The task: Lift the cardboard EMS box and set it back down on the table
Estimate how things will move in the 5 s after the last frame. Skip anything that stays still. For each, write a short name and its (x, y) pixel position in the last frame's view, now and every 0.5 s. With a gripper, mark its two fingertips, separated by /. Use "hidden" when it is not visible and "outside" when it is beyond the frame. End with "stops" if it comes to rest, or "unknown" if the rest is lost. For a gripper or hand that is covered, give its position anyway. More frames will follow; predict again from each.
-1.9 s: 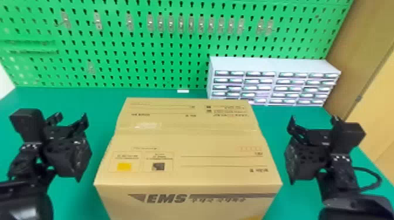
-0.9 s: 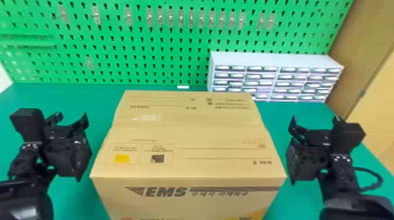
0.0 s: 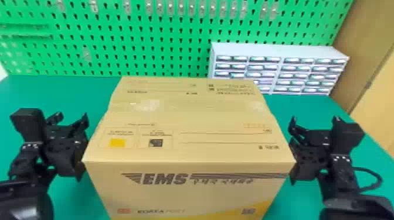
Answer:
cardboard EMS box: (190, 148) (190, 146) (190, 146) (190, 146) (190, 146) (188, 146) (186, 138) (185, 129) (185, 119) (184, 109) (184, 111)
left gripper: (60, 115)/(85, 115) (60, 115)/(85, 115) (64, 114)/(89, 114) (69, 112)/(94, 112) (84, 110)/(109, 111) (90, 110)/(115, 111) (90, 101)/(115, 103) (89, 90)/(113, 92) (86, 79)/(111, 81) (82, 67)/(107, 69) (83, 69)/(108, 71)
right gripper: (293, 117)/(336, 117) (293, 116)/(336, 116) (291, 114)/(333, 114) (288, 113)/(330, 112) (279, 109)/(320, 107) (271, 107)/(311, 104) (269, 100)/(309, 97) (269, 93)/(309, 89) (270, 85)/(310, 81) (272, 76)/(312, 73) (271, 75)/(312, 71)

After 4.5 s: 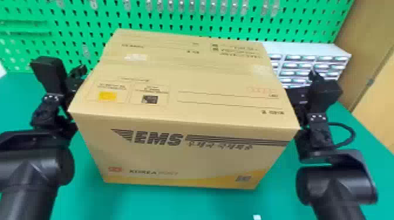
cardboard EMS box: (184, 109) (184, 111) (183, 112) (183, 114) (182, 115) (182, 118) (183, 124) (183, 132) (185, 141) (186, 142) (193, 144)
left gripper: (82, 67)/(107, 69) (83, 69)/(108, 71) (83, 71)/(109, 73) (84, 73)/(109, 75) (83, 73)/(109, 75) (84, 77)/(109, 79) (87, 83)/(111, 85) (89, 91)/(114, 93) (93, 100)/(117, 101) (94, 103)/(118, 104) (81, 101)/(106, 103)
right gripper: (272, 76)/(312, 73) (271, 75)/(312, 71) (271, 74)/(312, 70) (271, 73)/(311, 69) (270, 73)/(311, 69) (270, 76)/(310, 73) (268, 83)/(308, 79) (265, 92)/(305, 88) (263, 101)/(302, 98) (264, 104)/(303, 101) (282, 105)/(323, 104)

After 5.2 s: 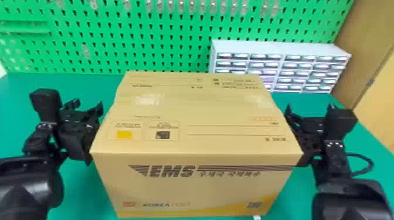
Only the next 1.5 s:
left gripper: (76, 101)/(101, 103) (74, 105)/(98, 106) (72, 108)/(96, 109) (72, 108)/(97, 110)
right gripper: (289, 106)/(331, 106) (295, 108)/(338, 109) (300, 111)/(344, 112) (300, 111)/(344, 112)

